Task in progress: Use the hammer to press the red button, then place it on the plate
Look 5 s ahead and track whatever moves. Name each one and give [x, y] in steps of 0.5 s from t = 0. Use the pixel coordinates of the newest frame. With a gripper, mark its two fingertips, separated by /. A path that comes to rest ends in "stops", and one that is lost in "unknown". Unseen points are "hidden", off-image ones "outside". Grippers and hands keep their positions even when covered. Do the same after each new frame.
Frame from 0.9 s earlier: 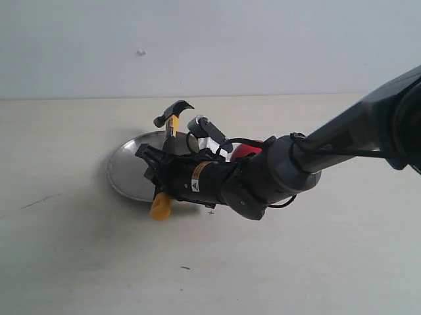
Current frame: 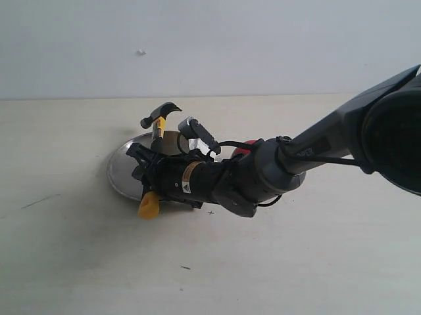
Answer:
black and yellow claw hammer: [155, 159] [157, 162] [159, 165] [163, 167] [166, 168] stops
robot's right gripper: [134, 171]/[143, 179] [136, 177]/[146, 184] [132, 175]/[149, 187] [138, 173]/[159, 186] [151, 176]/[174, 187] [163, 158]/[189, 166] [162, 122]/[162, 122] [220, 137]/[221, 137] [230, 149]/[230, 149] [248, 142]/[248, 141] outside

